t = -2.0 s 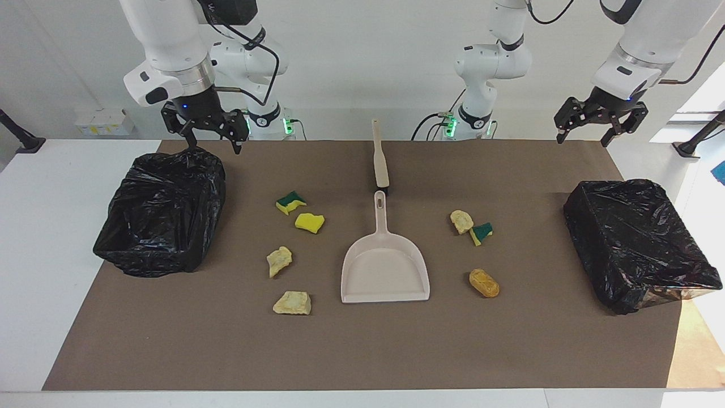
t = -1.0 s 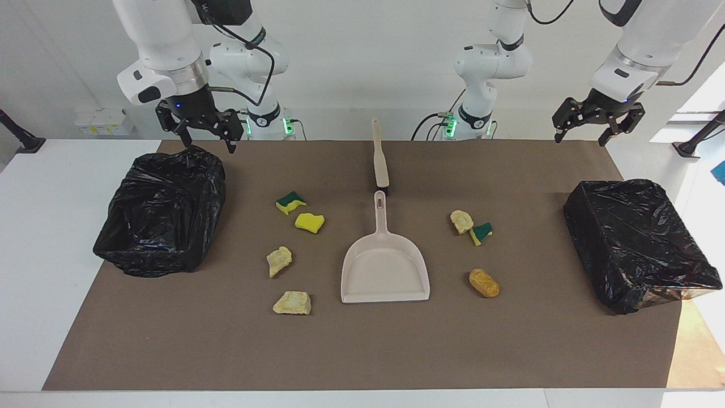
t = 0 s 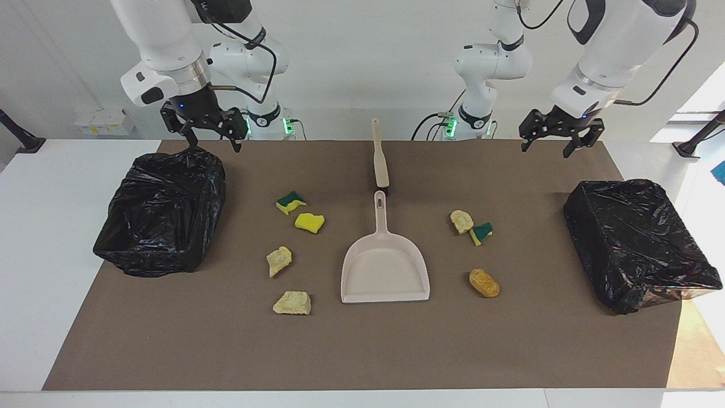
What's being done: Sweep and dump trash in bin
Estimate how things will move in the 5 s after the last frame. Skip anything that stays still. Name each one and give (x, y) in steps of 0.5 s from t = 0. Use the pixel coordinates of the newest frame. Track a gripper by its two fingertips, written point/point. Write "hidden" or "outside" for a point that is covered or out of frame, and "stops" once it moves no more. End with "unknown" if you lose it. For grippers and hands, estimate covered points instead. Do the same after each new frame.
beige dustpan: (384, 263) (384, 263) (384, 263) (384, 263) (384, 263) (384, 263) (384, 263) (384, 263) (384, 263) (382, 263) (368, 270)
beige hand brush: (381, 162) (381, 162) (381, 162) (381, 162) (381, 162) (381, 162) (381, 162) hidden hidden (429, 156) (464, 176)
robot's left gripper: (526, 149)/(564, 154) (471, 164)/(506, 169) (429, 160)/(461, 162) (392, 157)/(421, 160) (369, 142)/(395, 146) (359, 141)/(384, 145) (360, 144)/(380, 146) (368, 142)/(377, 142) (379, 143)/(386, 143) (409, 132)/(417, 131) (453, 149)/(461, 147)
robot's right gripper: (196, 145)/(236, 150) (195, 142)/(235, 146) (196, 141)/(235, 145) (196, 146)/(236, 149) (223, 173)/(262, 175) (281, 212)/(317, 214) (339, 219)/(373, 222) (369, 225)/(401, 225) (366, 229)/(396, 229) (375, 229)/(386, 230) (347, 238)/(358, 237)

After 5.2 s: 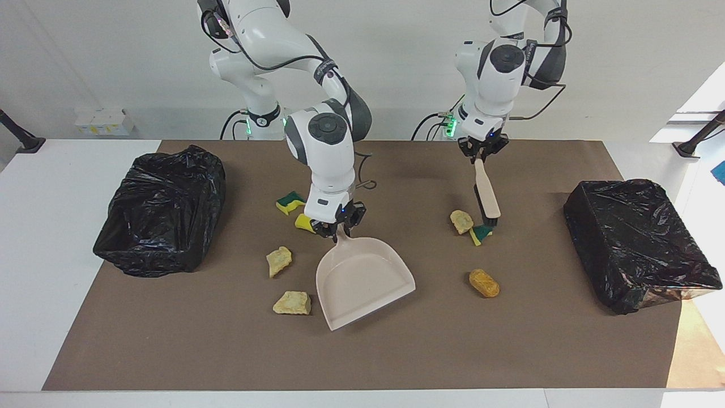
beige dustpan: (360, 274) (343, 269) (349, 268) (357, 263) (360, 263) (366, 261) (363, 257) (363, 243) (358, 244) stops
beige hand brush: (485, 188) (510, 241) (518, 275) (482, 255) (467, 225) (510, 220) (513, 211) (473, 208) (450, 217) (431, 221) (397, 224)
rounded beige chunk: (461, 221) (461, 221) (461, 221) (461, 221) (461, 219) (461, 218) (461, 218) (454, 220) (435, 227) (413, 229) (384, 235)
green and yellow sponge wedge: (481, 233) (481, 233) (481, 233) (482, 233) (483, 229) (483, 229) (482, 229) (468, 236) (445, 244) (420, 248) (385, 256)
orange-brown oval nugget: (484, 282) (484, 282) (480, 279) (450, 257) (426, 228) (425, 228) (425, 228) (424, 228) (419, 230) (398, 230) (371, 228)
robot's left gripper: (474, 163)/(482, 162) (502, 209)/(511, 209) (522, 243)/(532, 246) (505, 228)/(512, 234) (487, 207)/(492, 213) (521, 186)/(530, 189) (496, 184)/(504, 182) (450, 190)/(456, 186) (428, 196)/(434, 193) (412, 197)/(419, 196) (372, 198)/(380, 198)
robot's right gripper: (335, 241)/(345, 236) (306, 247)/(313, 239) (311, 266)/(313, 256) (322, 264)/(322, 254) (325, 267)/(324, 257) (330, 267)/(330, 257) (326, 258)/(327, 248) (330, 243)/(329, 233) (324, 245)/(323, 235) stops

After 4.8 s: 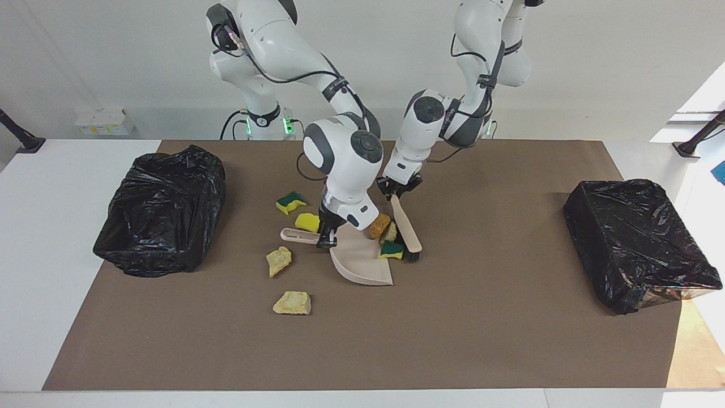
beige dustpan: (356, 246) (357, 248) (354, 260) (344, 264) (302, 250) (233, 216) (168, 193) (134, 187) (133, 189) (134, 187) (125, 177)
beige hand brush: (403, 223) (384, 226) (412, 230) (415, 231) (405, 210) (392, 177) stops
rounded beige chunk: (390, 232) (371, 241) (378, 253) (369, 258) (328, 243) (262, 207) (194, 183) (161, 179) (163, 186) (189, 197) (195, 199)
green and yellow sponge wedge: (391, 250) (371, 268) (388, 274) (377, 279) (336, 263) (268, 226) (197, 200) (166, 197) (167, 205) (182, 213) (185, 214)
orange-brown oval nugget: (378, 227) (355, 230) (358, 238) (349, 241) (309, 227) (242, 193) (178, 172) (142, 166) (149, 169) (180, 181) (198, 176)
robot's left gripper: (388, 199)/(395, 198) (365, 198)/(373, 198) (395, 202)/(402, 201) (397, 202)/(405, 200) (392, 186)/(400, 185) (380, 152)/(387, 152) (380, 149)/(387, 148) (387, 161)/(408, 159) (421, 182)/(451, 178) (473, 202)/(506, 201) (530, 188)/(566, 190)
robot's right gripper: (320, 247)/(320, 237) (322, 247)/(323, 238) (319, 255)/(321, 245) (306, 258)/(310, 248) (262, 249)/(267, 239) (194, 212)/(200, 202) (118, 189)/(124, 179) (85, 180)/(89, 170) (85, 176)/(90, 167) (93, 169)/(100, 160) (81, 155)/(88, 146)

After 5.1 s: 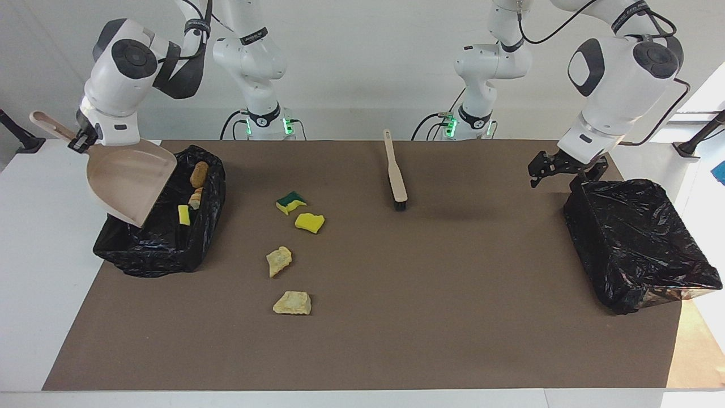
beige dustpan: (123, 176) (169, 195) (241, 220) (302, 259) (361, 285) (398, 288) (414, 281) stops
robot's left gripper: (535, 185)/(571, 188) (546, 171)/(585, 174) stops
robot's right gripper: (78, 151)/(86, 143) (122, 164)/(133, 157) (213, 183)/(225, 179) (293, 220)/(305, 218) (357, 248)/(369, 248) (390, 249)/(402, 248) (402, 243)/(413, 242) (403, 242)/(414, 241) (403, 241)/(419, 240) (382, 227)/(417, 225) (373, 172)/(406, 167)

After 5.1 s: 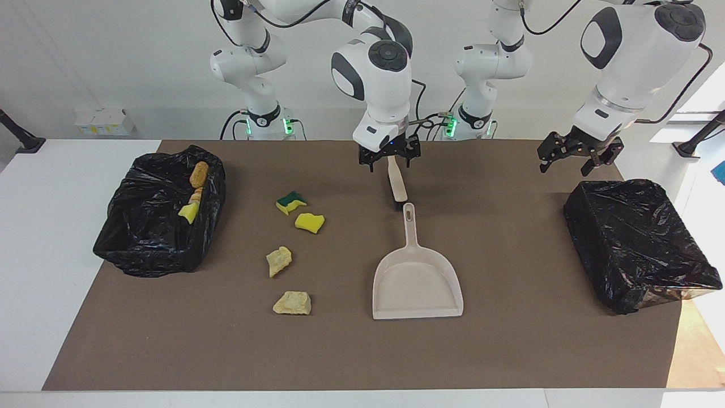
beige dustpan: (416, 278) (416, 278) (416, 278) (416, 278) (416, 278) (416, 278) (416, 278) (414, 278) (417, 283) (423, 274) (416, 255)
beige hand brush: (395, 176) (395, 176) (395, 176) (395, 176) (395, 175) (382, 177) (346, 176) (310, 177) (292, 174) (287, 170) (294, 184)
robot's left gripper: (545, 170)/(583, 172) (545, 170)/(583, 173) (506, 193)/(544, 197) (445, 235)/(481, 241) (401, 231)/(433, 234) (400, 227)/(430, 228) (401, 226)/(422, 227) (401, 225)/(412, 226) (416, 228)/(427, 230) (465, 236)/(474, 244) (471, 231)/(475, 240)
robot's right gripper: (372, 171)/(405, 166) (365, 171)/(394, 168) (375, 165)/(401, 161) (376, 152)/(401, 150) (382, 152)/(396, 151) (380, 155)/(387, 155) (346, 144)/(354, 145) (315, 145)/(323, 147) (299, 146)/(306, 149) (299, 135)/(306, 139) (307, 155)/(313, 158)

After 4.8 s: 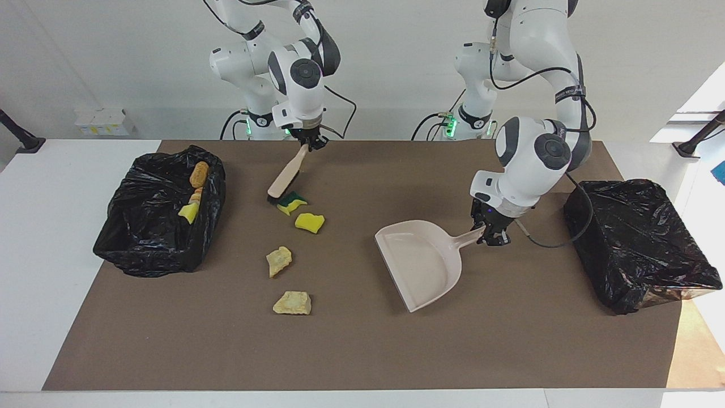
beige dustpan: (425, 260) (397, 244) (389, 238) (388, 239) (389, 242) (401, 250) (398, 256) (393, 275) (380, 274) (373, 272) (372, 270)
beige hand brush: (288, 173) (308, 207) (337, 222) (362, 209) (372, 194) (326, 210) (268, 247) (247, 272) (272, 271) (316, 257) (361, 232)
green-topped yellow sponge piece: (290, 203) (312, 234) (342, 252) (373, 242) (395, 236) (406, 243) (405, 248) (399, 266) (386, 264) stops
yellow sponge piece: (309, 222) (326, 238) (355, 257) (383, 252) (397, 250) (410, 256) (409, 263) (405, 281) (392, 279) (386, 279) (386, 282)
small pale yellow chunk: (279, 261) (279, 261) (279, 261) (279, 261) (279, 261) (279, 261) (279, 261) (280, 259) (285, 253) (295, 243) (296, 243)
large pale yellow chunk: (292, 303) (292, 303) (292, 303) (292, 303) (292, 303) (292, 303) (292, 303) (295, 301) (307, 298) (337, 290) (359, 288)
robot's left gripper: (475, 233)/(480, 242) (447, 222)/(451, 232) (436, 212)/(441, 220) (435, 211)/(439, 220) (441, 219)/(445, 228) (452, 225)/(457, 235) (451, 226)/(457, 236) (443, 245)/(449, 255) (427, 239)/(433, 248) stops
robot's right gripper: (304, 146)/(311, 150) (321, 177)/(328, 179) (352, 191)/(359, 193) (371, 174)/(379, 175) (371, 160)/(379, 160) (318, 176)/(327, 175) (260, 210)/(269, 209) (228, 242)/(237, 240) (250, 242)/(259, 240) (311, 219)/(319, 217) (350, 197)/(358, 196)

